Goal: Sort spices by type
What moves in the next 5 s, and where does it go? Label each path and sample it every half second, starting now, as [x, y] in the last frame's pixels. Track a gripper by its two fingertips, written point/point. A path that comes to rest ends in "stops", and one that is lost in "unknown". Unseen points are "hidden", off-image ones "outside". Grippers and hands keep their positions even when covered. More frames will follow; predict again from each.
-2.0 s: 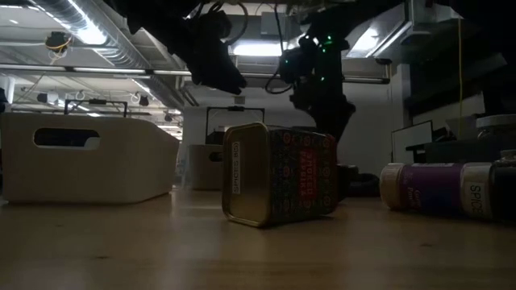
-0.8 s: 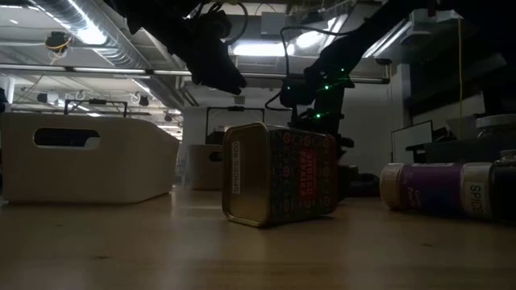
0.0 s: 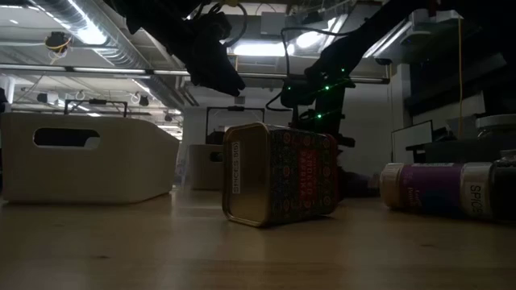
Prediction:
robot's left gripper: [239, 95]/[244, 90] [239, 95]/[244, 90] [239, 95]/[244, 90] [237, 97]/[241, 93] [237, 97]/[241, 93] [238, 96]/[240, 94] [232, 103]/[232, 102] stops
robot's right gripper: [317, 177]/[321, 177] [322, 162]/[333, 161] [345, 155]/[338, 155] [337, 156]/[340, 154] [327, 155]/[346, 155] [322, 155]/[343, 155] [326, 168]/[347, 169] [323, 178]/[344, 180] [316, 170]/[337, 172] [326, 175]/[348, 176] [333, 182]/[356, 182]

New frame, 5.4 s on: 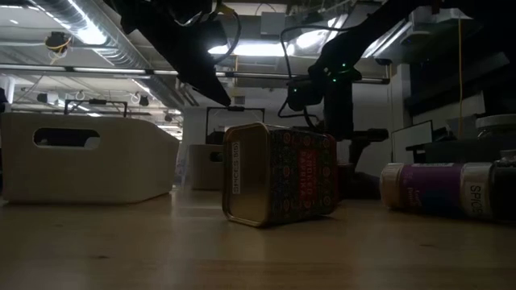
glass spice jar with white lid: [338, 178] [342, 177] [346, 178] [348, 179] [349, 178] [347, 169] [345, 158] [312, 126] [266, 76] hidden hidden
robot's left gripper: [229, 105]/[229, 105] [229, 105]/[229, 105] [229, 105]/[229, 105] [229, 105]/[229, 105] [229, 105]/[229, 105] [229, 106]/[229, 105] [229, 105]/[229, 105] [232, 87]/[234, 84] [219, 39]/[221, 31] [218, 39]/[221, 29] [235, 52]/[240, 42]
robot's right gripper: [336, 186]/[357, 186] [335, 180]/[352, 180] [332, 167]/[341, 167] [335, 167]/[344, 167] [329, 172]/[352, 170] [335, 186]/[354, 183] [326, 169]/[343, 167] [293, 126]/[307, 127] [245, 59]/[254, 68] [259, 9]/[264, 21] outside

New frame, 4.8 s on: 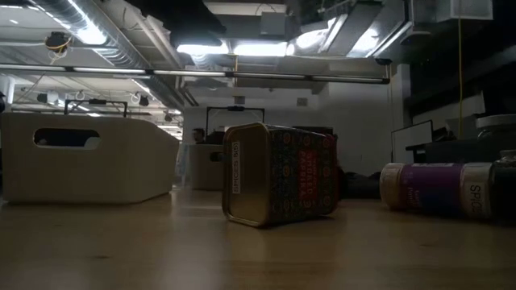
glass spice jar with white lid: hidden hidden [310, 3] [312, 10] [314, 16] [310, 12] [306, 8] [302, 9] [298, 10] [297, 21] [288, 49]
robot's left gripper: [223, 45]/[227, 35] [248, 57]/[252, 48] [275, 48]/[281, 36] [280, 50]/[286, 38] [282, 29]/[285, 12] [288, 2]/outside outside [297, 12]/outside [301, 26]/[305, 10] [301, 34]/[304, 19] [279, 85]/[281, 76]
robot's right gripper: outside outside outside outside/[323, 8] outside outside outside outside outside outside [298, 12]/[296, 33]

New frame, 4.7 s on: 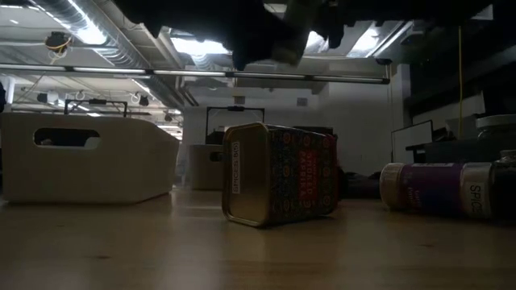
glass spice jar with white lid: [297, 28] [282, 63] [279, 64] [279, 66] [293, 69] [307, 71] [321, 74] [391, 77] [433, 86] [448, 115] [453, 128]
robot's left gripper: [296, 51]/[299, 39] [277, 87]/[277, 78] [274, 89]/[272, 80] [272, 92]/[270, 83] [272, 92]/[270, 83] [273, 91]/[271, 81] [273, 94]/[272, 75] stops
robot's right gripper: outside/[287, 10] [306, 6]/[302, 27] [302, 20]/[293, 43] [310, 18]/[298, 43] [297, 23]/[287, 47] [288, 38]/[283, 53] [328, 45]/[322, 61] [396, 54]/[389, 65] [442, 63]/[435, 70] [456, 106]/[450, 109] [456, 106]/[450, 111]

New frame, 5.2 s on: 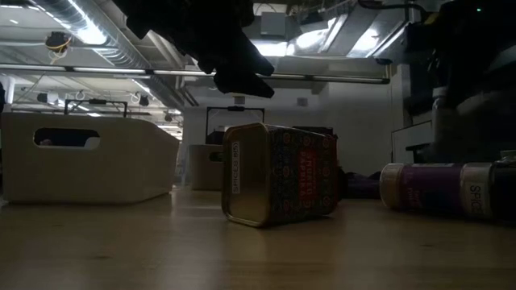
glass spice jar with white lid: [453, 128] [442, 115] [433, 128] [431, 147] [431, 160] stops
robot's right gripper: [453, 105]/[447, 109] [443, 93]/[439, 97] [438, 108]/[433, 112] [441, 123]/[425, 124] [435, 112]/[419, 114] [352, 61]/[353, 68] [306, 110]/[314, 114] [295, 155]/[306, 155] [292, 168]/[304, 167] [299, 163]/[305, 163] [308, 152]/[314, 154]

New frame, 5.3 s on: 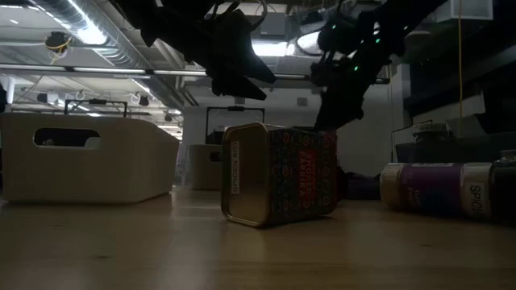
reddish-brown spice bottle: [325, 141] [362, 81] [456, 32] hidden hidden hidden hidden hidden hidden hidden hidden
robot's right gripper: [317, 130]/[322, 133] [349, 65]/[352, 77] [431, 6]/[425, 30] outside outside outside outside outside outside outside outside

